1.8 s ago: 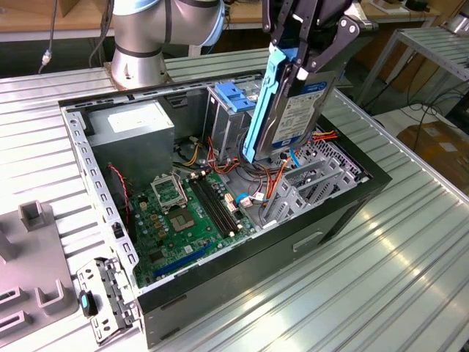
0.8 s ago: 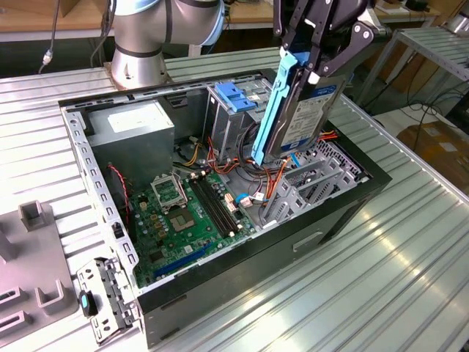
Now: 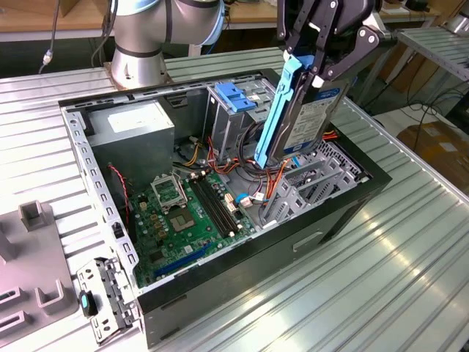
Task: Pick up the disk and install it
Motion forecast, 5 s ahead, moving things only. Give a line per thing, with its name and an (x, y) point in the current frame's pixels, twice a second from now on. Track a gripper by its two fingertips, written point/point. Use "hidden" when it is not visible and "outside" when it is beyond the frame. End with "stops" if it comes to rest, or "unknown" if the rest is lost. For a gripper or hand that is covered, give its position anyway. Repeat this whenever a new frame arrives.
hard disk in blue caddy: (309, 106) (314, 109) (319, 111) (324, 114) (329, 116) (333, 118) (338, 121) (341, 125) (339, 129) (335, 134) (331, 142)
gripper: (291, 87)/(306, 100) (296, 87)/(311, 101) (306, 89)/(320, 102) (309, 94)/(323, 107) (314, 97)/(329, 110) (321, 99)/(335, 112) (325, 102)/(339, 114) (329, 107)/(343, 120) (325, 105)/(339, 119) (324, 119)/(338, 132) (322, 125)/(335, 138)

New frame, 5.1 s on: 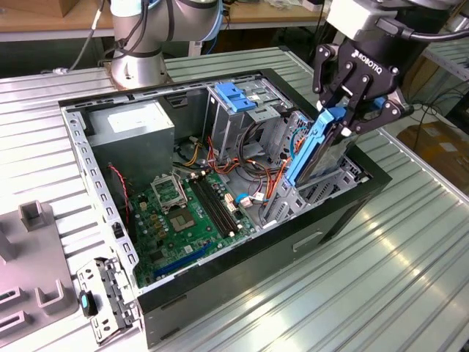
hard disk in blue caddy: (331, 143) (329, 146) (327, 149) (325, 153) (322, 158) (318, 164) (316, 168) (316, 168) (308, 181) (303, 190) (303, 190)
gripper: (321, 126)/(334, 140) (319, 130)/(332, 143) (318, 133)/(330, 146) (315, 137)/(328, 150) (311, 145)/(323, 158) (308, 150)/(320, 163) (305, 156)/(316, 168) (305, 156)/(316, 169) (303, 155)/(318, 171) (304, 160)/(314, 172) (311, 165)/(314, 168)

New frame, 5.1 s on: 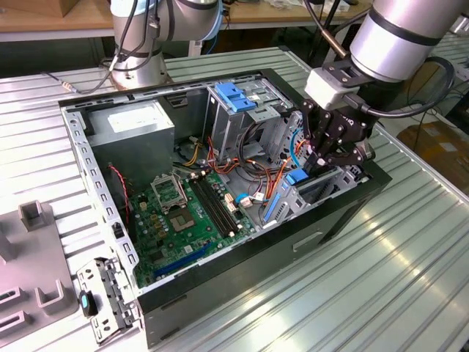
gripper: (312, 166)/(313, 167) (312, 166)/(313, 166) (313, 166)/(313, 166) (315, 165)/(315, 165) (316, 165)/(316, 165) (317, 165)/(318, 165) (320, 160)/(320, 160) (320, 160)/(321, 160) (322, 160)/(323, 160) (327, 158)/(327, 158) (331, 155)/(331, 156)

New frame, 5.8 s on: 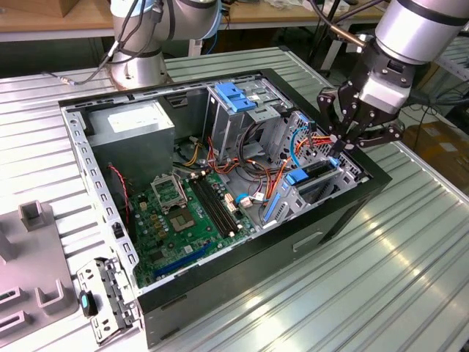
gripper: (335, 151)/(336, 151) (338, 150)/(338, 150) (339, 147)/(344, 149) (339, 145)/(348, 149) (337, 142)/(353, 148) (338, 142)/(354, 147) (338, 142)/(354, 146) (337, 140)/(353, 144) (336, 137)/(351, 141) (333, 136)/(348, 139) (332, 136)/(347, 139)

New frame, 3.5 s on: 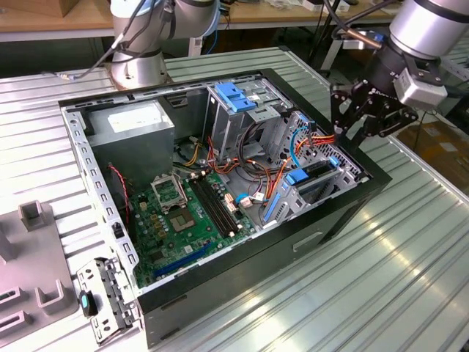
gripper: (337, 140)/(353, 144) (336, 137)/(351, 141) (333, 136)/(348, 139) (332, 136)/(347, 139) (332, 136)/(347, 138) (331, 137)/(345, 139) stops

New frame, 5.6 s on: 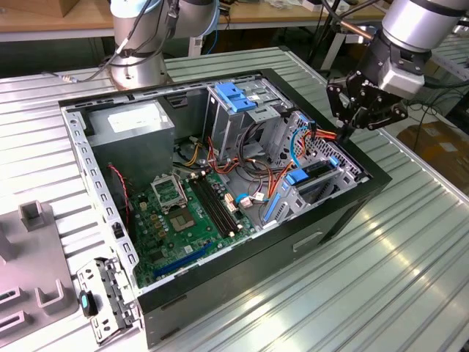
red and orange power cable: (306, 145) (303, 147) (303, 147) (303, 147) (303, 147) (302, 148) (301, 149) (300, 150) stops
gripper: (340, 135)/(344, 136) (334, 137)/(338, 139) (334, 138)/(338, 140) (334, 140)/(338, 142) (332, 141)/(336, 143) (329, 142)/(333, 145) (327, 144)/(331, 146) (325, 146)/(328, 149) (324, 147)/(327, 150) (323, 148)/(326, 151) (327, 154)/(330, 156)

